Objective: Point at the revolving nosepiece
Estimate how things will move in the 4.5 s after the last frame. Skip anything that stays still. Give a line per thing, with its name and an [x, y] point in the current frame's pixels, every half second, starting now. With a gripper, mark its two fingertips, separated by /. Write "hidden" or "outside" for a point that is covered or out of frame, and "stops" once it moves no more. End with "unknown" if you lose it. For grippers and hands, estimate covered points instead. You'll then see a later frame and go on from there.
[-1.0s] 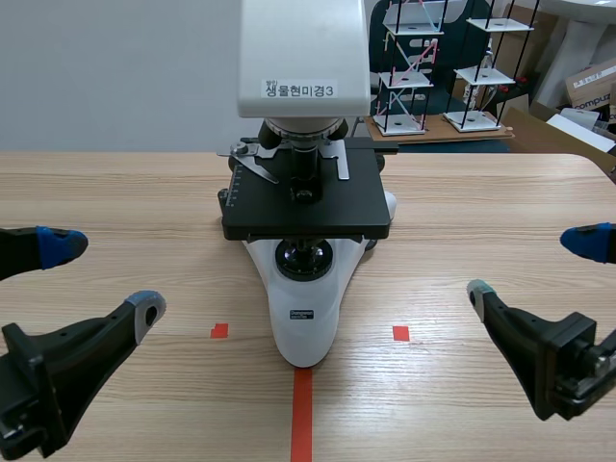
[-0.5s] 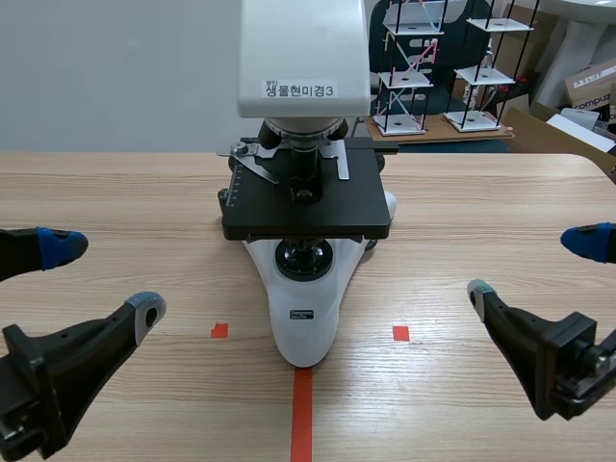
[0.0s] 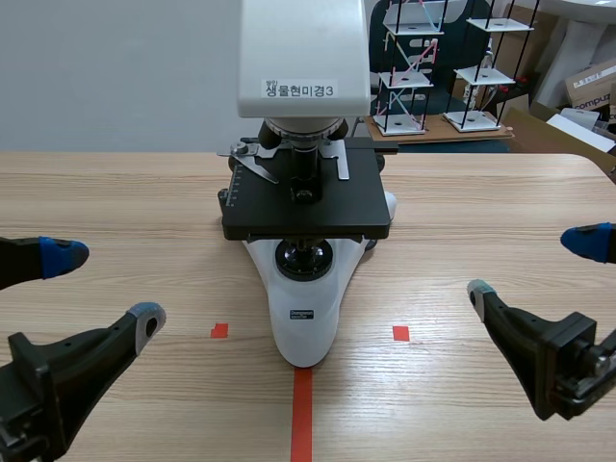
right gripper: [564, 239]/[475, 286] [518, 215]/[511, 216] [480, 147]/[473, 148] [428, 144]/[422, 146] [395, 126]/[388, 129] [388, 122]/[381, 124] stops

